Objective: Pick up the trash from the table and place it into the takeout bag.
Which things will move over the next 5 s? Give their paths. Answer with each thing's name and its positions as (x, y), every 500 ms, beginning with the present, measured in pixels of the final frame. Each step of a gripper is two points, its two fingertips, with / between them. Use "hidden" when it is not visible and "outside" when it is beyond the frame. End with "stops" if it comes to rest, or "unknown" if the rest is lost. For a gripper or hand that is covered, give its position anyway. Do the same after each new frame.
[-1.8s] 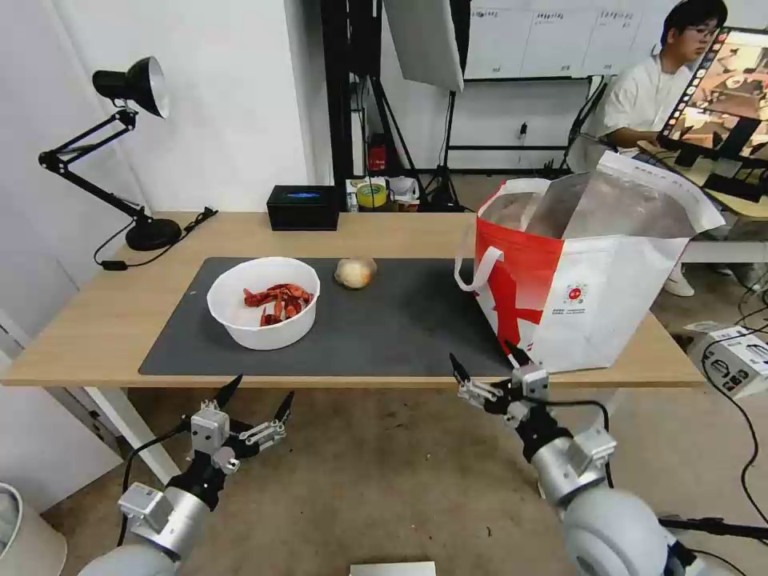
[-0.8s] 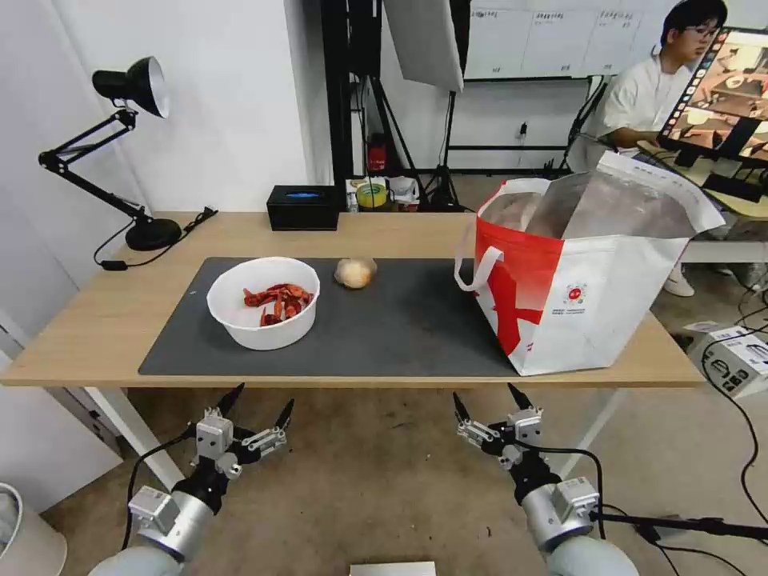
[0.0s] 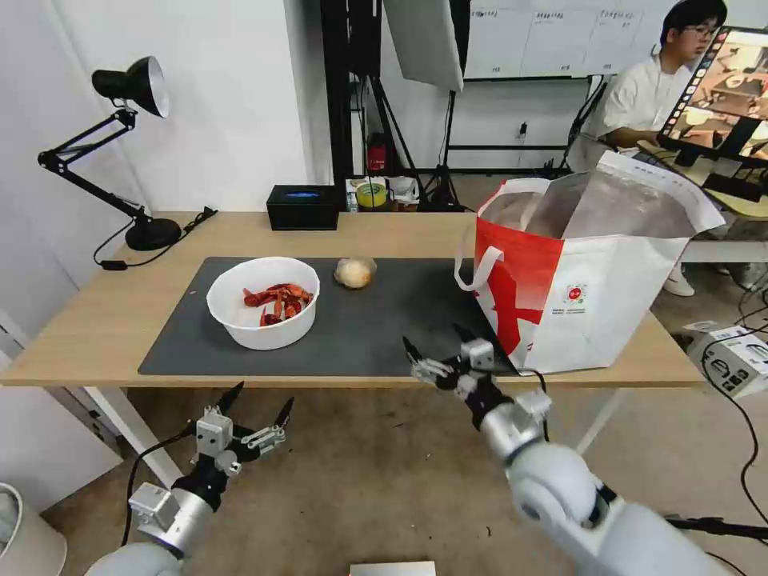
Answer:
plastic-wrapped bun: (355, 272) (355, 272) (355, 272) (355, 272) (355, 272) (355, 272) (357, 271) (361, 269) (380, 258) (451, 221) (521, 184)
robot's right gripper: (453, 327)/(405, 341) (416, 272)/(372, 281) (396, 249)/(354, 253) (380, 246)/(339, 250) (374, 257)/(335, 263) (373, 263)/(335, 270) (370, 267)/(342, 273) (364, 269)/(358, 271) (382, 257)/(380, 257) (465, 176)/(462, 177) (544, 142)/(541, 142)

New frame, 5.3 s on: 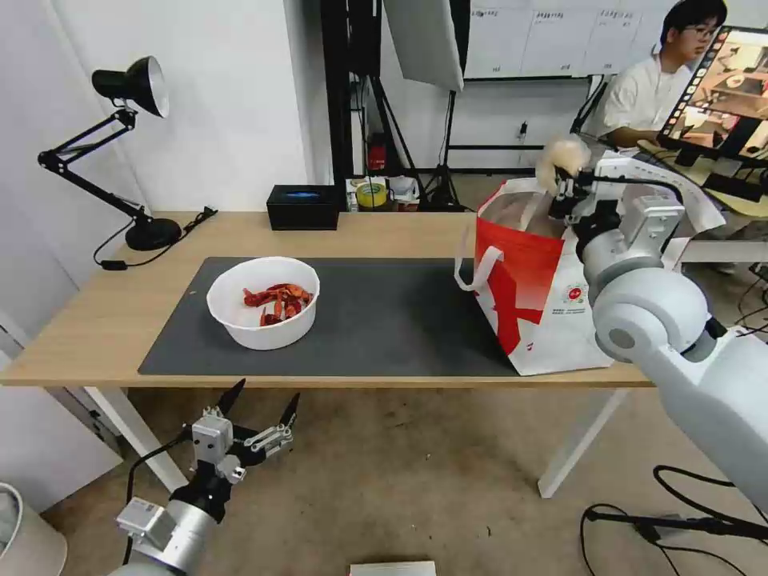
plastic-wrapped bun: (563, 162) (581, 188) hidden hidden hidden hidden hidden hidden hidden hidden hidden
robot's left gripper: (242, 383)/(298, 396) (245, 382)/(300, 396) (243, 379)/(299, 393) (243, 376)/(299, 391) (238, 373)/(295, 387) (222, 377)/(281, 390) (222, 380)/(280, 392) (224, 384)/(282, 396) (210, 352)/(268, 360) (185, 315)/(243, 319) (191, 285)/(241, 283)
robot's right gripper: (564, 167)/(561, 167) (594, 194)/(567, 194) (607, 197)/(543, 198) (578, 178)/(513, 184) (518, 231)/(461, 245) (499, 305)/(445, 320) (504, 368)/(451, 382) (512, 387)/(458, 398) stops

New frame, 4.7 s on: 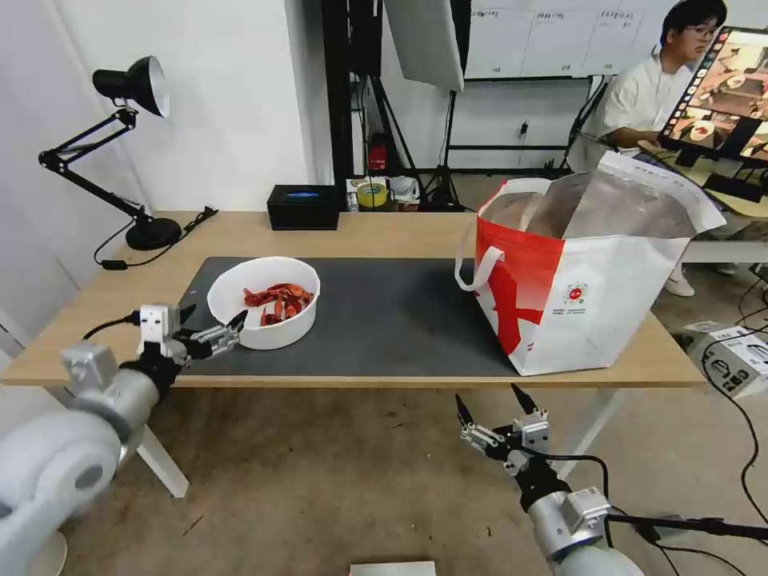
white bowl with crayfish shells: (264, 302) (264, 302) (264, 302) (264, 302) (265, 304) (272, 312) (287, 305) (318, 264) (374, 219) (442, 176) (502, 148)
robot's left gripper: (193, 308)/(247, 311) (190, 293)/(238, 291) (195, 311)/(240, 303) (200, 316)/(244, 307) (216, 316)/(243, 311) (233, 319)/(235, 318) (243, 288)/(243, 288) (272, 248)/(272, 248) (313, 215)/(313, 215) (388, 166)/(388, 166) (443, 136)/(444, 136)

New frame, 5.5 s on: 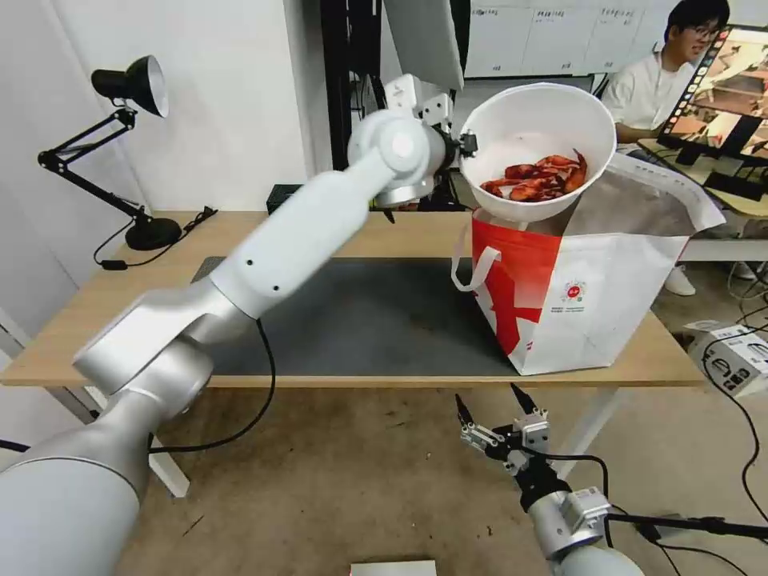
white bowl with crayfish shells: (538, 152) (566, 155) (564, 185) (584, 203) hidden hidden hidden hidden hidden hidden hidden
robot's left gripper: (473, 149)/(473, 149) (499, 147)/(499, 147) (503, 167)/(503, 167) (521, 178)/(527, 178) (486, 170)/(521, 172) (390, 193)/(439, 200) (259, 247)/(307, 255) (206, 288)/(258, 294) (168, 350)/(225, 351) (168, 393)/(223, 392) (171, 392)/(227, 391)

